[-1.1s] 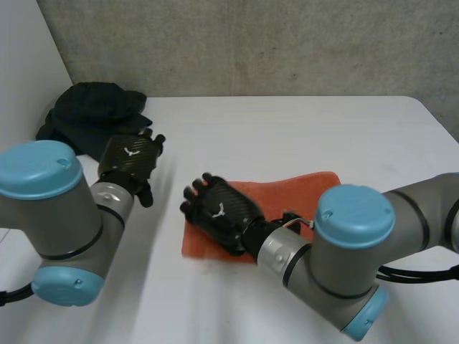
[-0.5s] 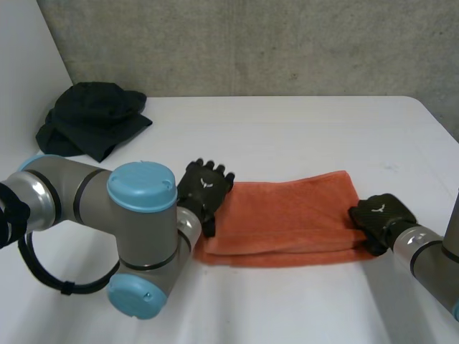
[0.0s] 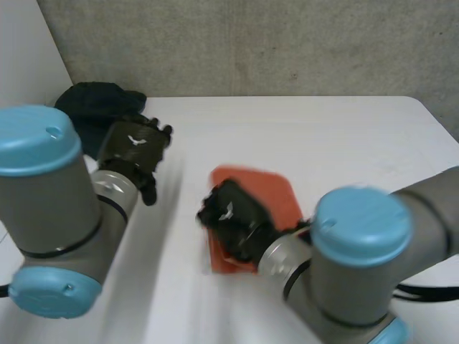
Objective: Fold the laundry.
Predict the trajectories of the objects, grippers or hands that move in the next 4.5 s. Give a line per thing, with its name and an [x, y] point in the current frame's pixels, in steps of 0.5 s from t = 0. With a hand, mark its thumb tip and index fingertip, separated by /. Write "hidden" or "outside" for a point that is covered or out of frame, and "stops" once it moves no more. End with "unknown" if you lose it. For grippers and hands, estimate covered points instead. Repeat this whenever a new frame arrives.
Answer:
orange towel: [257, 221] [254, 226] [250, 232] [248, 232] [251, 224] [304, 176] [392, 145] [423, 146] stops
left black-gloved robot hand: [149, 202]/[169, 129] [231, 224]/[248, 154] [208, 240]/[233, 172] [219, 199]/[255, 119] [220, 203]/[256, 124] [223, 207]/[258, 130] [227, 216]/[263, 140] [192, 197]/[221, 130] [129, 159]/[149, 108] [79, 128]/[92, 90]
right black-gloved robot hand: [229, 253]/[199, 216] [290, 227]/[270, 165] [305, 235]/[280, 173] [309, 277]/[292, 212] [291, 243]/[280, 198] [332, 173]/[328, 140] [418, 147]/[423, 117] [431, 153]/[432, 113] [401, 156]/[392, 100] [377, 158]/[360, 90]

